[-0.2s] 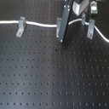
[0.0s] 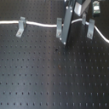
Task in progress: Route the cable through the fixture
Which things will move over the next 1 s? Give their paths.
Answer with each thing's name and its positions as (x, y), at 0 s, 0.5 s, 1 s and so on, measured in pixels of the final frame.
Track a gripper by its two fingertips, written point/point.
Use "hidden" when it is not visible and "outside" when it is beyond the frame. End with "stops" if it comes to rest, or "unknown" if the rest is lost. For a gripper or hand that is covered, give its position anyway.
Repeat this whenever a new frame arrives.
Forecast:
white cable: (57, 26) (60, 22) (59, 25)
robot gripper: (84, 25)/(84, 22) (89, 14)/(89, 11) (88, 13)/(88, 11)

